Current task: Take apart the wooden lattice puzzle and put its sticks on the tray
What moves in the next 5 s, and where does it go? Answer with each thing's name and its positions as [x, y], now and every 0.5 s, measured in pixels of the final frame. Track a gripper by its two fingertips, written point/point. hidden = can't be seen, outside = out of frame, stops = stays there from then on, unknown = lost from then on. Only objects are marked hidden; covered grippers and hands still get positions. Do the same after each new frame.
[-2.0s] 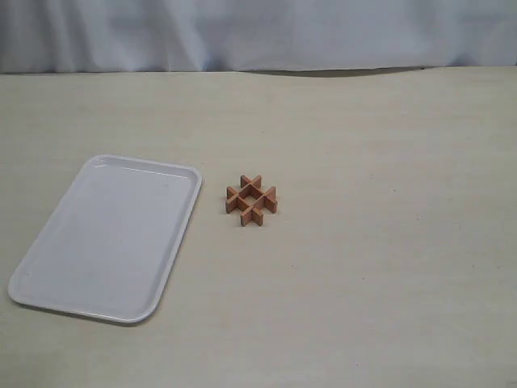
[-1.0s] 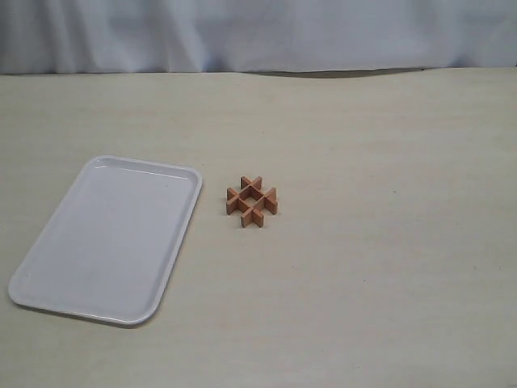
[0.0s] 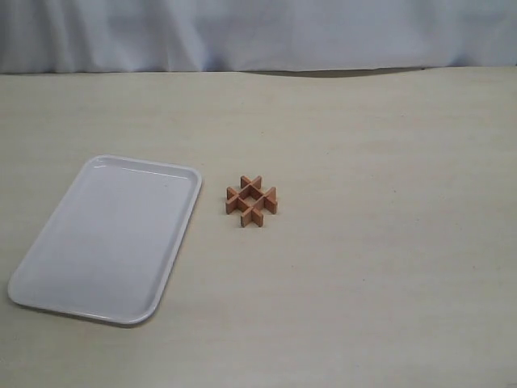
notched wooden stick: [258, 207] [258, 207] [258, 207] [258, 207] [258, 207] [258, 207] [254, 198] [234, 151] [121, 164] [104, 186] [101, 203]
robot's left gripper: outside [148, 162]/[148, 162] [235, 223]/[236, 223] [236, 195]/[261, 214] [235, 216]/[257, 237] [240, 206]/[261, 228] [242, 224]/[244, 226] [227, 178]/[229, 180] [86, 184]/[89, 186] [84, 199]/[88, 201] [76, 183]/[121, 200]

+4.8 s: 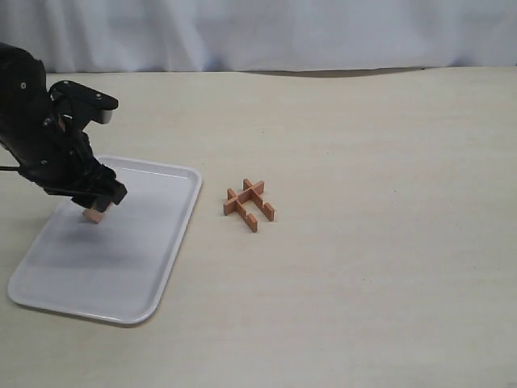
notched wooden stick: [244, 198] [244, 198] [244, 198] [244, 198] [244, 198] [247, 199] [250, 193] [220, 162] [150, 160] [121, 205] [115, 212]
notched wooden stick: [258, 200] [258, 200] [258, 200] [258, 200] [258, 200] [261, 202] [264, 206] [259, 212] [255, 217] stops
robot's left gripper: [67, 187]/[104, 206] [132, 190]/[171, 214] [210, 171]/[242, 204] [217, 196]/[243, 230] [219, 198]/[243, 231] [226, 204]/[239, 220] [230, 213]/[231, 215] [227, 170]/[230, 173] [116, 187]/[119, 188] [98, 197]/[116, 201] [153, 169]/[181, 175]

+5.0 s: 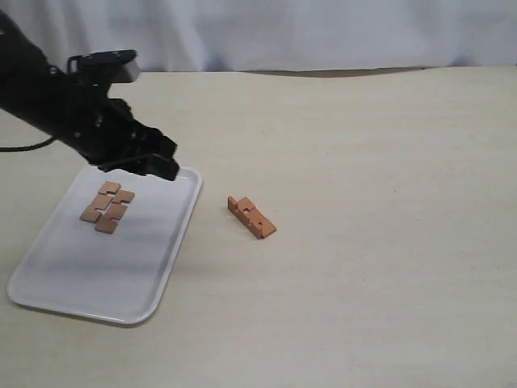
notched wooden stick: [245, 217] [245, 217] [245, 217] [236, 221] [232, 222] [230, 223] [227, 221] [217, 211] stops
robot's left gripper: [153, 169]/[181, 175] [221, 174]/[248, 192] [220, 192]/[257, 210] [224, 205]/[255, 214] [212, 203]/[250, 221] [206, 198]/[247, 230] [215, 210]/[253, 246] [231, 225]/[232, 226] [236, 202]/[236, 202] [210, 180]/[250, 206] [196, 182]/[253, 189]

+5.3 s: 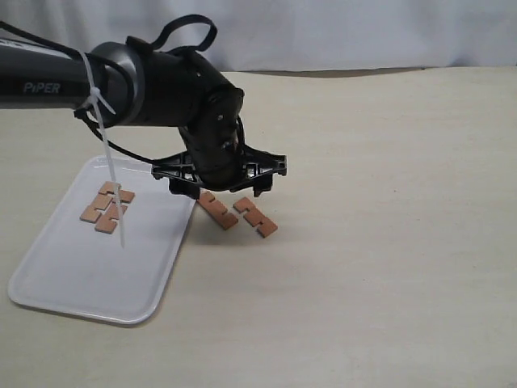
notched wooden stick: [217, 211] [217, 211] [217, 211] [217, 211] [217, 212] [218, 212] [217, 192] [181, 173] [125, 199] [147, 225] [148, 227]
robot's left gripper: [202, 193]/[257, 191] [201, 212]/[253, 202] [194, 215]/[246, 206] [203, 207]/[232, 201] [203, 216]/[234, 209] [211, 217]/[230, 213] [227, 190]/[248, 189] [161, 146]/[184, 155] [116, 196]/[135, 207] [115, 189]/[156, 214] [180, 165]/[227, 180]

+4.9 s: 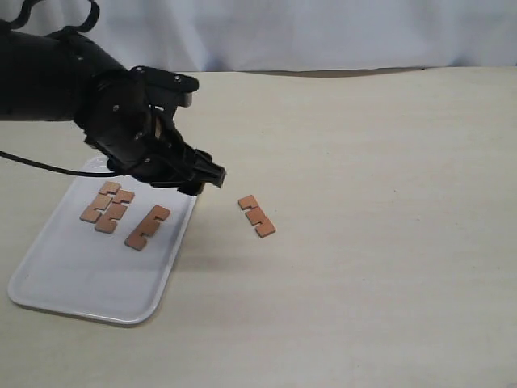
notched wooden stick: [257, 216] [257, 216] [257, 216] [257, 216] [257, 216] [257, 216] [255, 217] [249, 221] [191, 209] [125, 205] [82, 250]
robot's left gripper: [157, 174]/[204, 189] [217, 184]/[263, 194] [234, 200]/[279, 207] [230, 193]/[274, 199] [229, 193]/[273, 199] [226, 194]/[270, 200] [223, 202]/[266, 209] [232, 204]/[256, 208] [215, 165]/[240, 174] [100, 184]/[127, 194] [56, 237]/[84, 245]

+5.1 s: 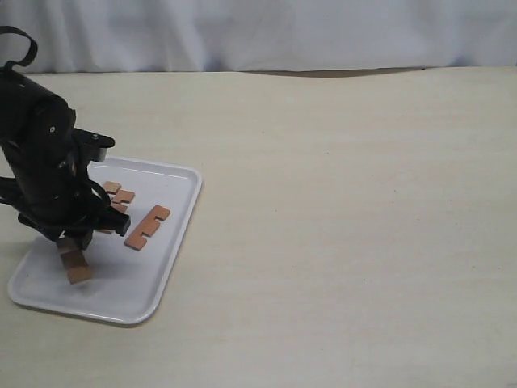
robot's left gripper: [57, 235]/[85, 244] [26, 220]/[82, 240] [8, 197]/[8, 197] outside outside outside outside outside outside stops

